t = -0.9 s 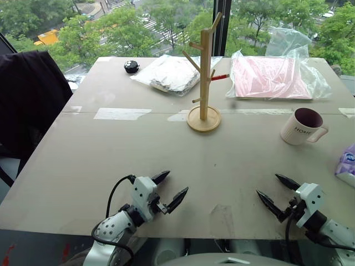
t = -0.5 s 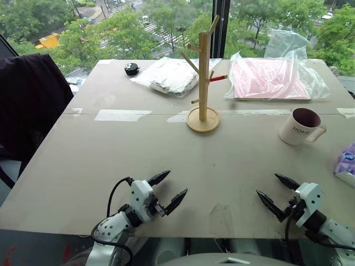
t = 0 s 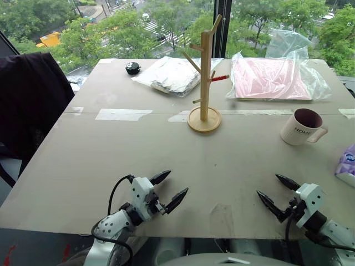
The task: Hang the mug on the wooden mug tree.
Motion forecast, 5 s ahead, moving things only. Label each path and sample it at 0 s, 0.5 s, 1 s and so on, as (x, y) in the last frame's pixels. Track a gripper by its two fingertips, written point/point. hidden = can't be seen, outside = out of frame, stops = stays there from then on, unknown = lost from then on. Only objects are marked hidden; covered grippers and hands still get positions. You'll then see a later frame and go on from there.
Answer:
pale pink mug: (303, 127) (303, 127) (303, 127) (303, 127) (299, 123) (292, 123) (271, 116) (249, 95) (228, 90) (224, 91) (218, 96)
left gripper: (171, 171)/(188, 188) (183, 162)/(199, 181) (207, 141)/(222, 163) (226, 130)/(243, 155) (232, 130)/(249, 155) (234, 130)/(250, 155) (210, 126)/(229, 144) (199, 121)/(220, 136) (189, 116)/(211, 129) (184, 113)/(208, 126) (181, 111)/(206, 124)
right gripper: (256, 191)/(276, 175) (274, 172)/(299, 163) (300, 150)/(327, 146) (309, 137)/(335, 135) (307, 132)/(323, 130) (300, 131)/(307, 127) (285, 114)/(288, 109) (261, 84)/(262, 78) (238, 75)/(239, 69) (232, 76)/(233, 70) (224, 80)/(227, 65)

